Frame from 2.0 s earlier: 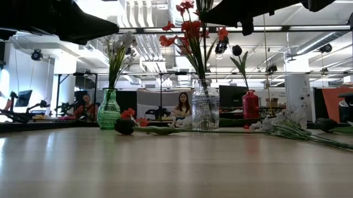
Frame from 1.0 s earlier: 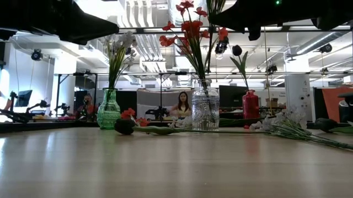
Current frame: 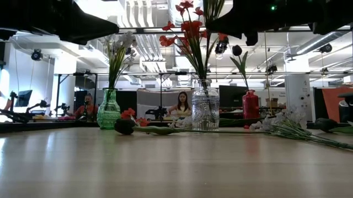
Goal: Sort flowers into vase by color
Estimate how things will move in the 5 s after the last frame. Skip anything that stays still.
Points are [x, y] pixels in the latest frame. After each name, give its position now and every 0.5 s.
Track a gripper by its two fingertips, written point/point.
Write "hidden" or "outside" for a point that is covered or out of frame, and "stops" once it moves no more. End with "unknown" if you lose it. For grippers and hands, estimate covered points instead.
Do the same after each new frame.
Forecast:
red flower bunch: [211, 20] [207, 23] [206, 26] [207, 30] [208, 34] [208, 38] [208, 42] [213, 45] [218, 47] [220, 47] [221, 47]
robot's left gripper: [116, 28]/[115, 26] [116, 28]/[115, 26] [116, 28]/[115, 26] [116, 28]/[115, 26] [116, 28]/[115, 26] [116, 28]/[115, 27] [116, 28]/[115, 27] [116, 28]/[115, 26] [116, 28]/[115, 27] [116, 31]/[115, 29] [116, 38]/[116, 35]
robot's right gripper: [209, 27]/[209, 27] [203, 31]/[204, 31] [204, 37]/[204, 37] [204, 37]/[204, 38] [205, 42]/[205, 42] [204, 42]/[206, 43] [203, 43]/[208, 47] [205, 46]/[212, 53] [216, 51]/[223, 59] [232, 45]/[236, 56] [270, 51]/[280, 72]

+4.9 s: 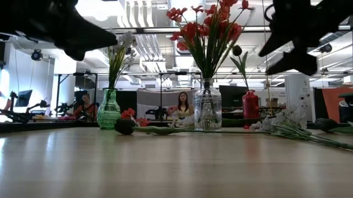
robot's left gripper: [115, 40]/[114, 38] [117, 39]/[116, 37] [123, 31]/[122, 27] [136, 40]/[136, 37] [106, 68]/[105, 67] [91, 82]/[89, 82] [92, 82]/[91, 82] [92, 82]/[91, 83] [88, 86]/[87, 86] [82, 88]/[81, 88] [78, 89]/[77, 89]
robot's right gripper: [260, 56]/[267, 73] [290, 63]/[303, 82] [319, 79]/[328, 95] outside outside outside outside outside outside outside outside

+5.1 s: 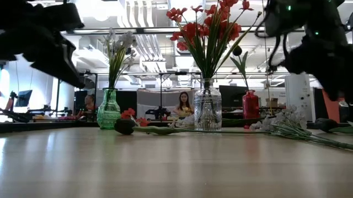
white flower bunch: [292, 127] [292, 127] [292, 127] [289, 125] [285, 119] [279, 89] [273, 49] [271, 31] [276, 12] hidden hidden
black tulip: [168, 130] [168, 130] [168, 130] [168, 130] [163, 130] stops
robot's left gripper: [83, 85]/[82, 86] [89, 79]/[89, 79] [96, 72]/[96, 72] [95, 72]/[95, 72] [94, 82]/[94, 82] [81, 33]/[80, 32] outside outside outside outside outside
robot's right gripper: [337, 100]/outside [293, 102]/[310, 108] [295, 132]/[316, 135] [299, 140]/[312, 139] [311, 135]/[312, 135] [323, 90]/[324, 91] [289, 58]/[289, 58] [285, 41]/[285, 41] [270, 7]/[270, 7] outside outside

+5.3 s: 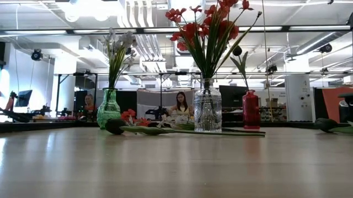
white flower bunch: hidden [188, 7] [180, 8] [165, 8] [119, 10] [98, 13] [92, 13] [95, 14] [95, 20] [95, 26] [95, 32]
robot's left gripper: outside outside outside outside outside outside outside outside [97, 14]/[97, 14] [99, 24]/[99, 24] [102, 29]/[102, 29]

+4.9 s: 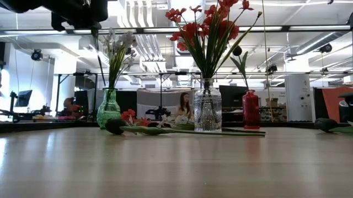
white flower bunch: [94, 31] [99, 36] [102, 40] [103, 42] [103, 43] [103, 46] [103, 54] stops
robot's left gripper: [101, 28]/[101, 28] [105, 32]/[105, 32] [108, 35]/[108, 35] [110, 38]/[110, 38] [108, 38]/[111, 37] [105, 38]/[114, 37] [102, 45]/[114, 47] [100, 52]/[112, 55] [97, 65]/[108, 68] [92, 79]/[102, 80] [83, 75]/[94, 74]

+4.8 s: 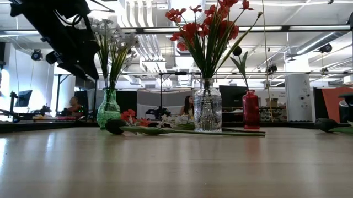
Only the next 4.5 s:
robot's left gripper: [88, 79]/[98, 79] [81, 75]/[89, 72] [94, 19]/[98, 9] outside [92, 17]/[99, 18] [97, 28]/[102, 29] [100, 7]/[104, 5] outside outside outside
robot's right gripper: outside [239, 5]/[244, 16] [239, 5]/[243, 15] [235, 3]/[238, 13] [233, 2]/[236, 12] [232, 3]/[234, 12] [267, 18]/[272, 28] [312, 55]/[320, 58] [273, 80]/[275, 83] [246, 105]/[248, 104]

